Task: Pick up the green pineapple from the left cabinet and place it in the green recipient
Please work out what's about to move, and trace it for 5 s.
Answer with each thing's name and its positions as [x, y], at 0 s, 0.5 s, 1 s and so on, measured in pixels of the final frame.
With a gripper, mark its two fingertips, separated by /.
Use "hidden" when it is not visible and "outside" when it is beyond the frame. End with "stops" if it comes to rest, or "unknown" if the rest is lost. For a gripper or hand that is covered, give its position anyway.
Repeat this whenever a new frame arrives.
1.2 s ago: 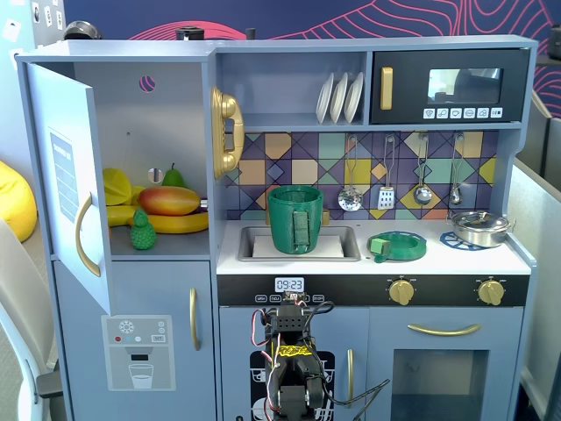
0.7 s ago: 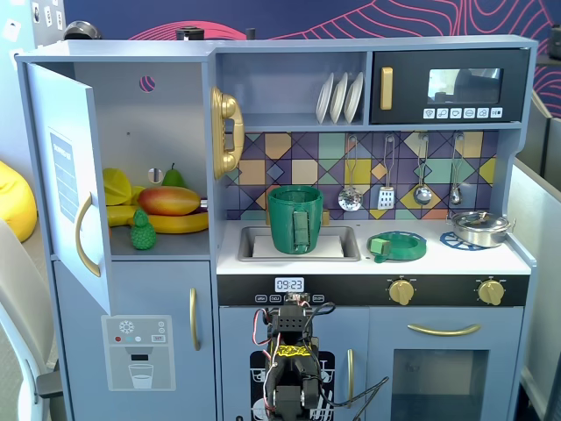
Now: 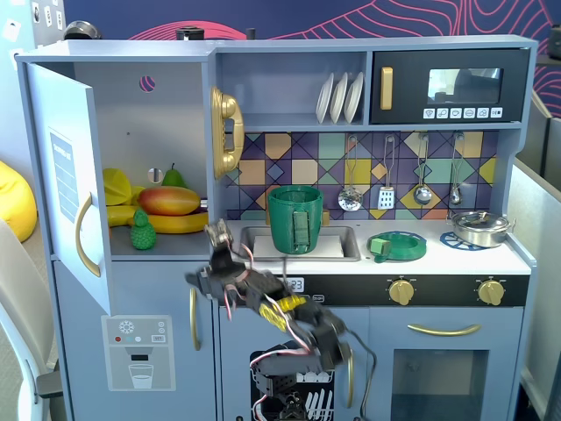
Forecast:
green toy pineapple: [142, 231] [142, 231] [142, 231] [142, 231] [143, 231] [156, 225] [192, 214] [261, 198] hidden hidden hidden
gripper: [193, 261]/[194, 264] [164, 223]/[167, 252] [155, 215]/[157, 252] [158, 214]/[160, 251] [153, 217]/[154, 253] [151, 208]/[152, 215] [194, 197]/[196, 205] [288, 171]/[289, 179] [309, 159]/[310, 166] [307, 159]/[308, 189] [297, 199]/[298, 234]

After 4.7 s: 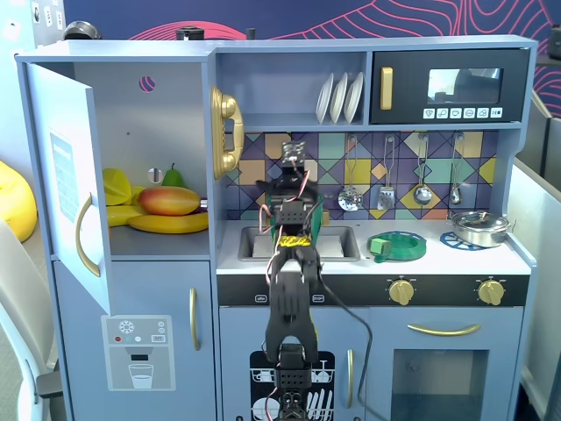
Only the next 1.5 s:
gripper: [300, 165]/[302, 197] [298, 241]/[298, 274] [299, 341]/[296, 358] [299, 380]/[298, 384]

